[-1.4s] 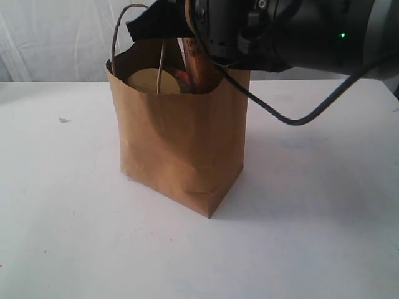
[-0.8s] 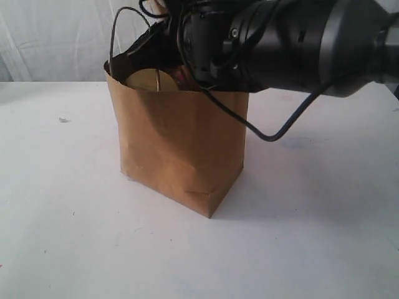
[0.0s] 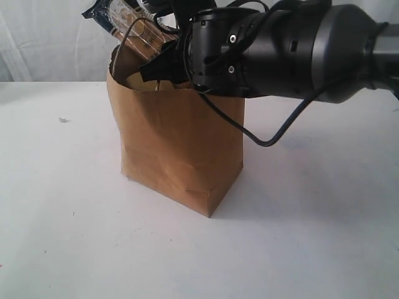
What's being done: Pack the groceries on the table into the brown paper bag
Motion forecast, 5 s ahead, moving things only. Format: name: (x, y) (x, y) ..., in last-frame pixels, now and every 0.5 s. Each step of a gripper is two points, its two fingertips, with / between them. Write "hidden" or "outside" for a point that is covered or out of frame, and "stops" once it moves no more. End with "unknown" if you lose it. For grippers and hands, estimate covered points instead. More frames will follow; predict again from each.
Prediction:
robot's right gripper: (177, 59)/(209, 49) (201, 32)/(227, 19) outside outside outside outside outside outside stops

